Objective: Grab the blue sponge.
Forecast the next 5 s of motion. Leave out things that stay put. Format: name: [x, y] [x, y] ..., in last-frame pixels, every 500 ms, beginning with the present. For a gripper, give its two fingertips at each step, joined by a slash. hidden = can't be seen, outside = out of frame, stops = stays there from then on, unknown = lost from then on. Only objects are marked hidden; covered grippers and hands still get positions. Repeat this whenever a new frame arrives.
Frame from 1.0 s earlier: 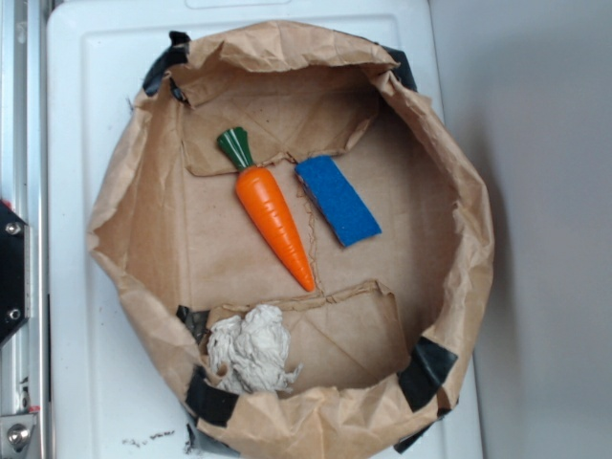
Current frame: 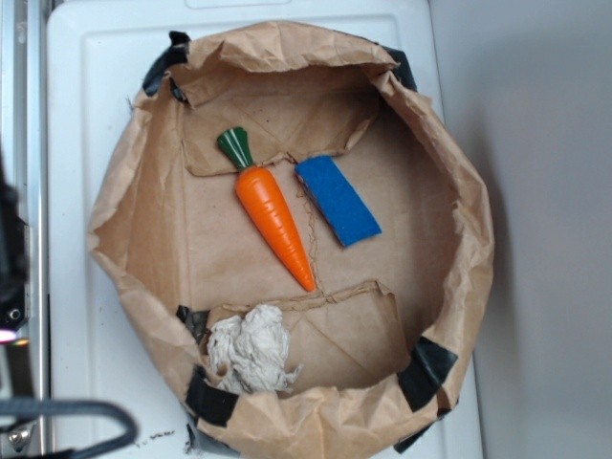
robot's right gripper: outside/[5, 393] [180, 158]/[183, 291] [284, 218]/[263, 336] [285, 219]/[263, 337] [286, 220]/[265, 338] [349, 232]/[316, 332] [334, 216]/[294, 303] [326, 217]/[282, 300] [332, 213]/[287, 295] [380, 164]/[345, 246] [392, 154]/[362, 234]

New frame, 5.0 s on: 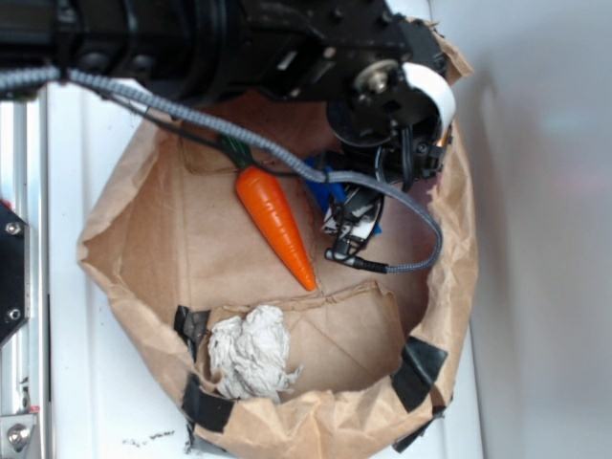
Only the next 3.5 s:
blue sponge: [338, 201] [338, 201] [338, 201] [340, 198] [341, 196] [343, 193] [349, 191] [354, 190]
robot's right gripper: [392, 154]/[362, 234] [382, 158]/[363, 238] [386, 172]/[365, 251] [365, 184]/[340, 261] [366, 169]/[337, 248] [369, 167]/[342, 245] [361, 183]/[344, 239] [361, 194]/[344, 248]

